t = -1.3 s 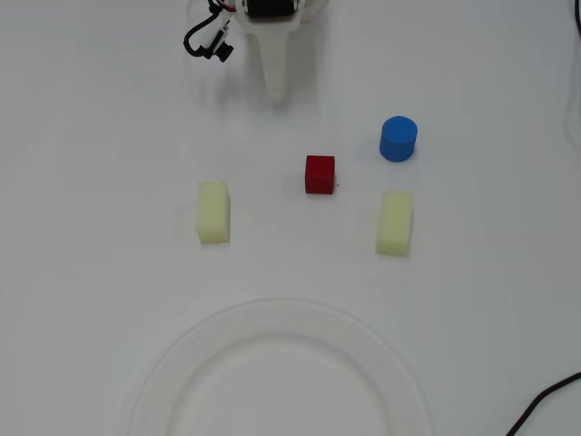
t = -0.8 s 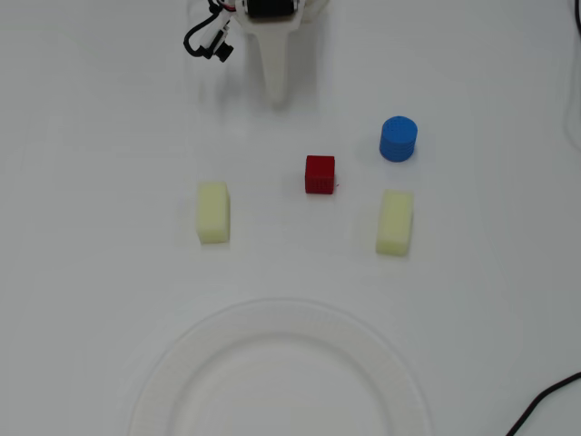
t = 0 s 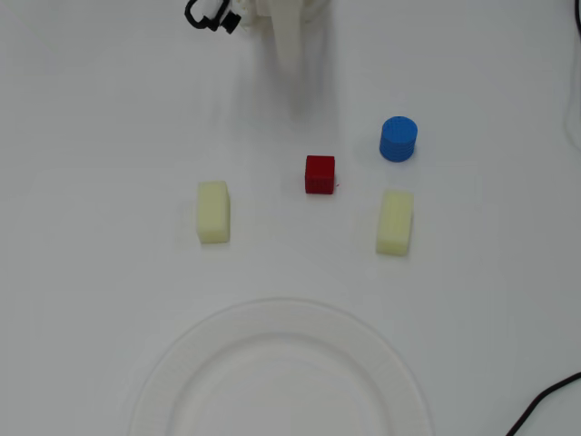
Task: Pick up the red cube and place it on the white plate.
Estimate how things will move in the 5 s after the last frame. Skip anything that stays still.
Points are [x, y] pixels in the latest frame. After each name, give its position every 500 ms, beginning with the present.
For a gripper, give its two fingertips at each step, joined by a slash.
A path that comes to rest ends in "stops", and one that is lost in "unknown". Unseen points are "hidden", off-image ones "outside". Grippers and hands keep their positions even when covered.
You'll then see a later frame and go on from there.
red cube: [320, 174] [320, 174] [320, 174] [321, 171] [317, 172] [310, 156] [300, 235] [292, 324] [287, 386] [286, 391] [286, 391]
gripper: [291, 60]/[291, 61] [330, 97]/[335, 141] [330, 137]/[333, 189] [319, 165]/[321, 185] [319, 173]/[319, 175] [310, 167]/[311, 166] [309, 279]/[309, 280] [299, 288]/[297, 296] [282, 248]/[254, 315] [276, 115]/[249, 194] [263, 43]/[245, 81]

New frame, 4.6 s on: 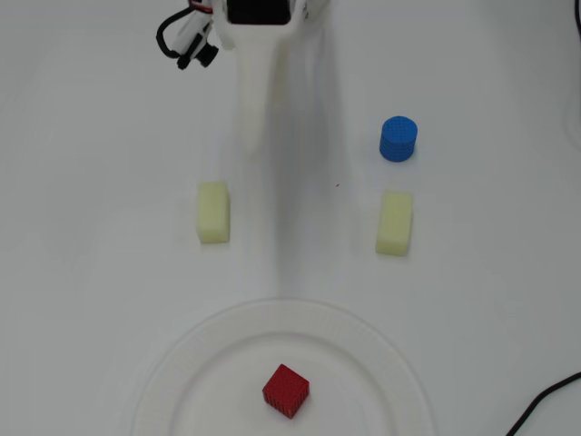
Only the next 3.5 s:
gripper: [275, 91]/[253, 163] [261, 46]/[245, 74] [263, 80]/[250, 108] [270, 89]/[270, 89] stops

